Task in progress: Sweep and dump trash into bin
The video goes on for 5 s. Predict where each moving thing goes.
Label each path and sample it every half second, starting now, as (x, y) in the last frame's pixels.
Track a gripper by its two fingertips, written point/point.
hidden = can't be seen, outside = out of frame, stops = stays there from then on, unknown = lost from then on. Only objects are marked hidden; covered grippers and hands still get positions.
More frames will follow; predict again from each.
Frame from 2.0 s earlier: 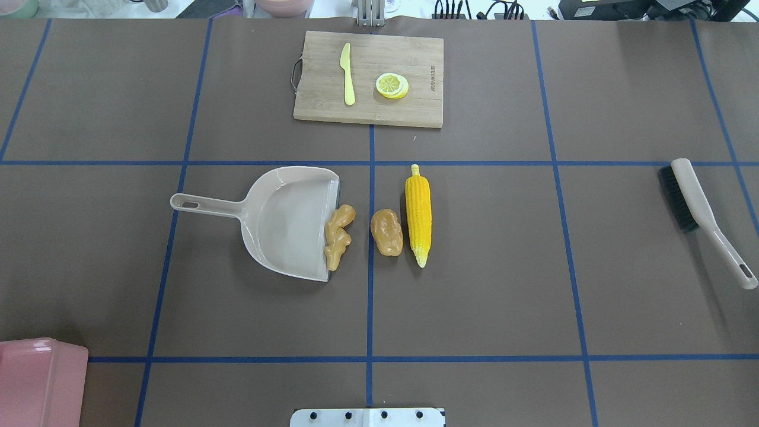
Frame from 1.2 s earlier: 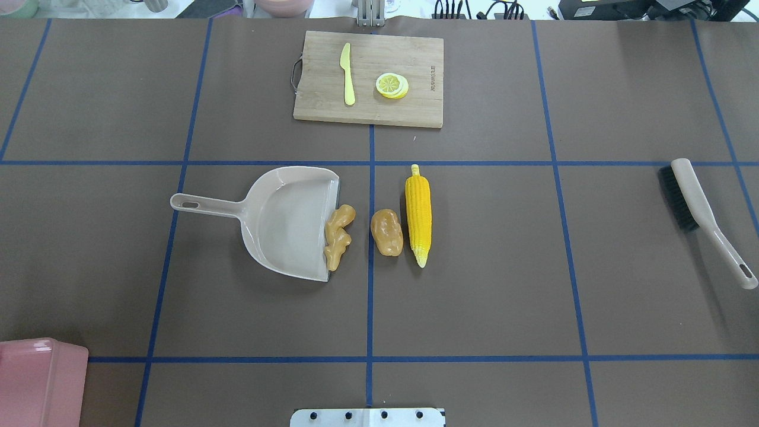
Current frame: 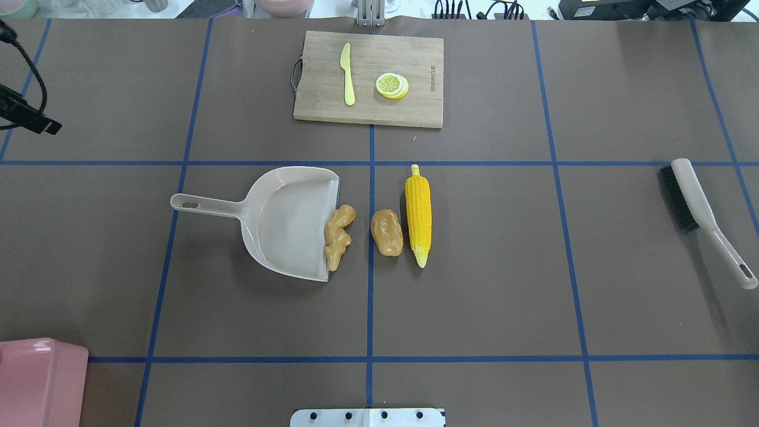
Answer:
beige hand brush with black bristles: (701, 213) (701, 213) (701, 213) (701, 213) (701, 213) (699, 212) (687, 199) (676, 185) (637, 180) (562, 184) (494, 231)
robot's left gripper: (26, 105)/(61, 132) (162, 151)/(174, 191) (221, 181)/(224, 225) (220, 187)/(221, 230) (205, 193)/(202, 237) (203, 196)/(200, 238) (206, 196)/(201, 237) stops
robot's right gripper: outside outside (746, 250)/outside (709, 259)/(748, 246) (699, 265)/(738, 254) (701, 268)/(734, 260) (712, 268)/(724, 265) (695, 246)/(707, 243) (641, 217)/(655, 213) (547, 248)/(561, 245) (486, 296)/(501, 294)

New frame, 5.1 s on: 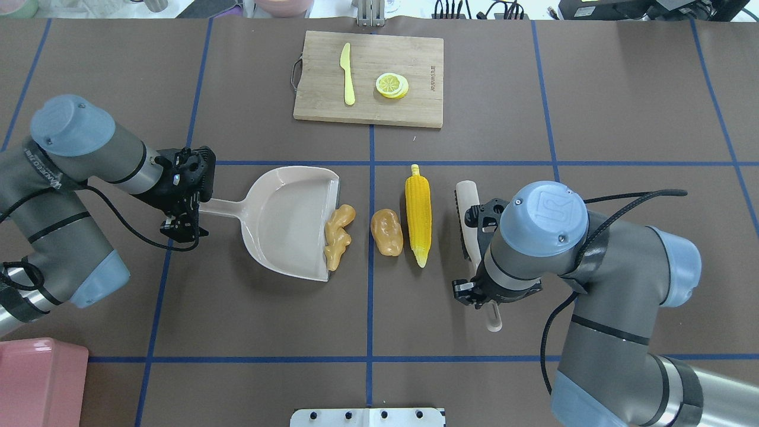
beige dustpan: (280, 221) (280, 221) (280, 221) (280, 221) (275, 222) (265, 224) (259, 226) (252, 228) stops
beige hand brush with black bristles: (476, 247) (446, 246) (420, 244) (397, 241) (365, 245) (329, 250) (313, 251) (297, 252) (300, 254) (314, 255) (337, 254)
yellow corn cob: (419, 216) (415, 215) (396, 213) (375, 211) (344, 212) (312, 214) (301, 214) (289, 215) (294, 215) (304, 216) (307, 217)
brown potato: (387, 232) (385, 232) (372, 232) (352, 233) (319, 235) (285, 238) (275, 238) (264, 239) stops
tan ginger root: (338, 236) (338, 236) (337, 236) (326, 240) (292, 246) (259, 251) (250, 252) (241, 253) stops
robot's left gripper: (210, 196)/(205, 235) (210, 200)/(206, 233) (211, 202)/(207, 233) (211, 204)/(208, 231) (212, 208)/(209, 228) (212, 210)/(210, 226) (212, 212)/(210, 226) (211, 213)/(209, 226) (212, 215)/(210, 224) (210, 210)/(207, 230) (199, 211)/(195, 239)
robot's right gripper: (476, 303)/(490, 302) (442, 303)/(456, 302) (416, 298)/(429, 296) (385, 294)/(399, 293) (345, 298)/(359, 298) (307, 307)/(321, 307) (282, 311)/(297, 312) (274, 311)/(289, 313) (274, 311)/(288, 312) (296, 314)/(310, 315) (327, 312)/(341, 314)

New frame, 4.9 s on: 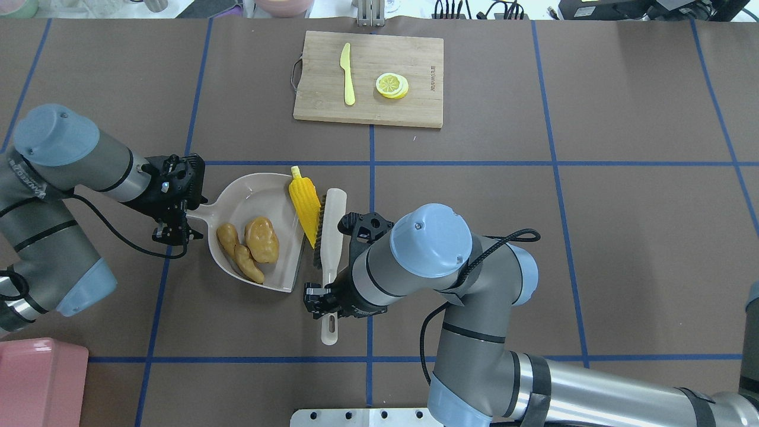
beige hand brush with black bristles: (330, 256) (358, 250) (357, 244) (327, 241) (302, 240) (280, 239) (279, 238) (285, 238) (307, 239) (328, 239) (343, 241)
yellow corn cob: (307, 217) (306, 218) (305, 219) (300, 219) (282, 218) (267, 211) (266, 209) stops
brown potato: (261, 240) (261, 240) (261, 240) (262, 241) (258, 242) (251, 238) (251, 236) (252, 236) (253, 235) (249, 237) (246, 235)
robot's left gripper: (202, 210)/(198, 237) (197, 213)/(193, 239) (195, 217)/(191, 240) (192, 222)/(189, 237) (191, 227)/(190, 232) (191, 228)/(190, 229) (191, 228)/(191, 228) (191, 228)/(191, 228) (192, 227)/(191, 227) (189, 228)/(189, 228) (185, 230)/(185, 231)
robot's right gripper: (317, 314)/(332, 316) (354, 307)/(369, 307) (358, 299)/(372, 297) (329, 294)/(343, 291) (304, 296)/(318, 293) (274, 295)/(290, 293) (271, 293)/(286, 292) (275, 292)/(290, 291) (300, 295)/(314, 294) (322, 293)/(336, 292) (337, 296)/(351, 295)

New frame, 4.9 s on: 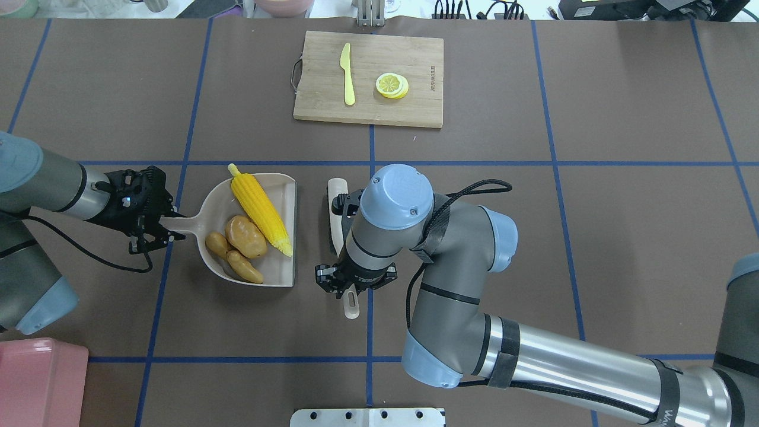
beige dustpan: (241, 229) (240, 225) (233, 216) (195, 209) (156, 201) (119, 192) (80, 184) (32, 210) (4, 250) (4, 287) hidden
beige hand brush with black bristles: (342, 241) (349, 243) (377, 247) (470, 231) (563, 215) (651, 202) (673, 208) (666, 207) (665, 208) (680, 219) (714, 242)
yellow corn cob: (261, 211) (260, 206) (252, 196) (210, 186) (169, 177) (128, 166) (86, 157) (35, 188) (6, 205) hidden hidden
brown potato: (245, 236) (246, 232) (239, 225) (202, 217) (166, 209) (130, 200) (91, 190) (34, 217) (1, 232) hidden hidden
tan ginger root: (232, 257) (235, 255) (230, 247) (194, 241) (159, 234) (125, 227) (88, 216) (34, 241) (4, 255) hidden hidden
robot's left gripper: (184, 230)/(184, 231) (186, 229)/(186, 229) (176, 226)/(176, 227) (133, 228)/(133, 229) (92, 236)/(92, 236) (59, 229)/(59, 230) (21, 227)/(21, 227) outside outside outside outside
robot's right gripper: (334, 295)/(348, 294) (342, 298)/(356, 297) (370, 305)/(384, 304) (450, 280)/(464, 278) (571, 256)/(585, 251) (666, 260)/(680, 257) (683, 263)/(697, 261) (673, 259)/(686, 257) (671, 261)/(685, 260) (687, 271)/(700, 270) (723, 298)/(737, 296)

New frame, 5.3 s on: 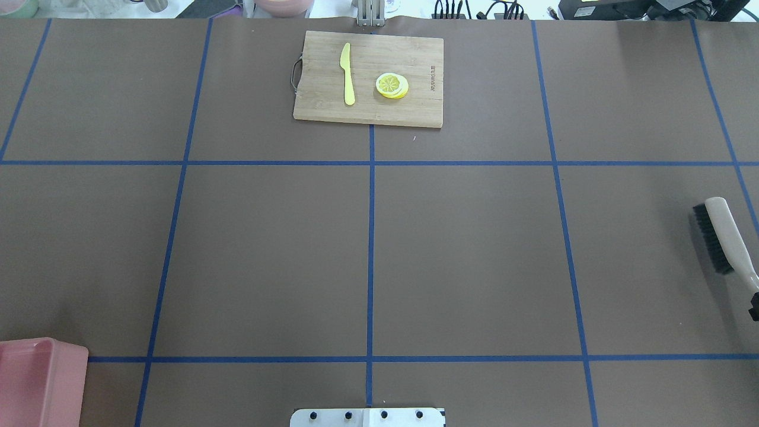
beige hand brush with black bristles: (734, 257) (748, 267) stops
robot's right gripper: (747, 316)/outside outside outside outside outside outside outside outside outside outside outside

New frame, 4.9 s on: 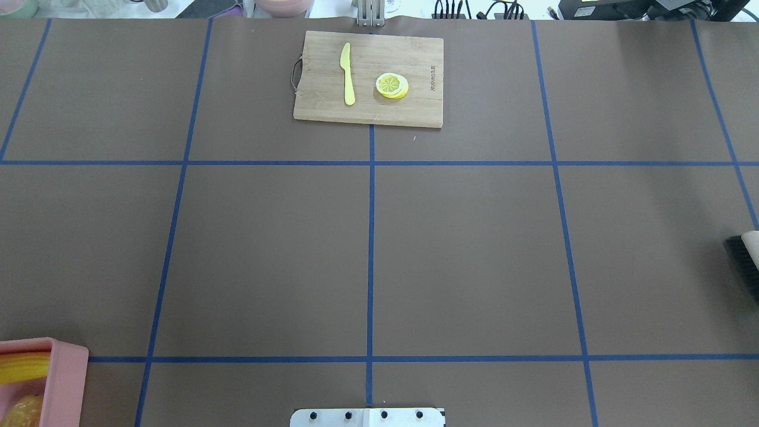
beige dustpan: hidden hidden (6, 405) (53, 351) (101, 297) (169, 275) (216, 261) (250, 249) (271, 244) (277, 245) (277, 246)
robot's left gripper: outside outside outside outside (27, 307)/(27, 307) (100, 289)/(100, 289) (157, 270)/(157, 271) (190, 254)/(190, 255) (214, 246)/(214, 247) (224, 242)/(223, 253) (195, 199)/(191, 246)

